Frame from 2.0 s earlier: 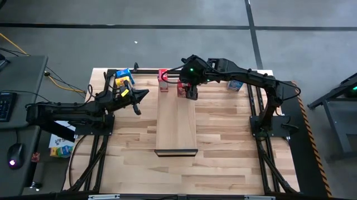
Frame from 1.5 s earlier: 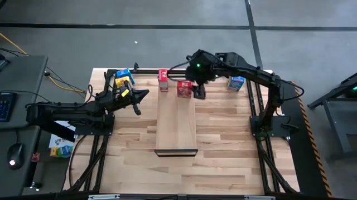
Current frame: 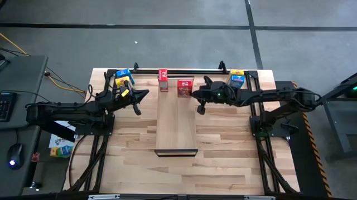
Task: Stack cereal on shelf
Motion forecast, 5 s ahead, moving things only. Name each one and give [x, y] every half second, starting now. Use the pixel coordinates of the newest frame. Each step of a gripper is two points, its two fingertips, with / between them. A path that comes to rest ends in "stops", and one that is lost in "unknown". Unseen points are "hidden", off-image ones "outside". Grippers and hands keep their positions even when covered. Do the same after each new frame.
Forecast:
robot's right gripper: [190, 94]/[190, 94] [192, 89]/[192, 89] [189, 85]/[189, 85] [189, 80]/[189, 80] [189, 79]/[189, 79] [190, 83]/[190, 83] [186, 82]/[186, 82] [191, 81]/[191, 81] [190, 91]/[190, 91] [187, 90]/[187, 90] [185, 89]/[185, 89]

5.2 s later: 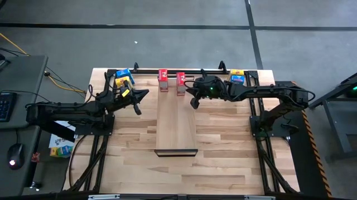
robot's left gripper: [149, 90]/[149, 90] [149, 90]/[149, 90] [149, 90]/[149, 90] [149, 90]/[149, 90] [149, 90]/[149, 90] [149, 92]/[149, 92] [156, 93]/[156, 93] [165, 91]/[165, 91] [164, 87]/[164, 87] stops

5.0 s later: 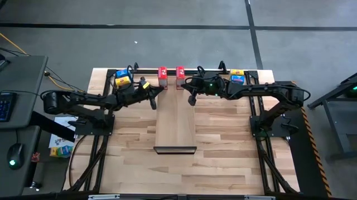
blue cereal box: [235, 83] [235, 83] [235, 83] [235, 83] [235, 83] [235, 83] [228, 86] [221, 88] [221, 88] [220, 88] [217, 92]
robot's left gripper: [164, 88]/[164, 88] [156, 92]/[156, 92] stops
robot's right gripper: [182, 86]/[182, 86] [193, 86]/[193, 86] [219, 78]/[225, 72] [234, 80]/[241, 74] [234, 84]/[240, 77] [234, 85]/[240, 77] [227, 87]/[234, 82] [219, 86]/[225, 80] [219, 90]/[222, 82] [219, 93]/[222, 86] [222, 91]/[223, 88]

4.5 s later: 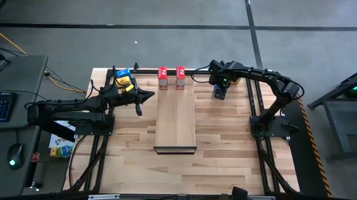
blue cereal box: [220, 88] [217, 92] [209, 96] [189, 100] [186, 99] stops
robot's right gripper: [219, 93]/[222, 86] [222, 91]/[223, 88] [210, 97]/[211, 93] [193, 102]/[193, 97] [188, 102]/[188, 95] [186, 102]/[186, 93] [192, 97]/[192, 88] [209, 102]/[209, 99] [199, 105]/[199, 105] [193, 106]/[193, 106] [193, 103]/[193, 103]

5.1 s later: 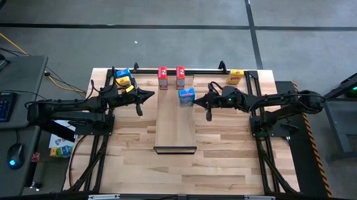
robot's left gripper: [155, 93]/[155, 93] [155, 93]/[155, 93] [155, 93]/[155, 93] [154, 92]/[154, 92] [154, 92]/[154, 92] [154, 92]/[154, 92] [155, 94]/[155, 94] [172, 97]/[172, 97] [178, 99]/[178, 99] [179, 98]/[179, 98] [175, 97]/[175, 97]
robot's right gripper: [193, 102]/[193, 102] [194, 96]/[194, 96] [192, 96]/[192, 96] [191, 101]/[191, 101] [192, 97]/[192, 97] [187, 97]/[187, 97] [194, 99]/[194, 99] [196, 97]/[196, 97] [195, 98]/[195, 98] [194, 103]/[194, 103] [191, 104]/[191, 104]

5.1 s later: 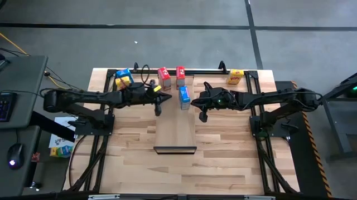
robot's left gripper: [172, 97]/[172, 97] [153, 83]/[153, 83] [157, 80]/[157, 80] [159, 78]/[159, 78] [160, 78]/[160, 78] [158, 76]/[158, 76] [160, 80]/[160, 80] [160, 78]/[160, 78] [161, 76]/[161, 76] stops

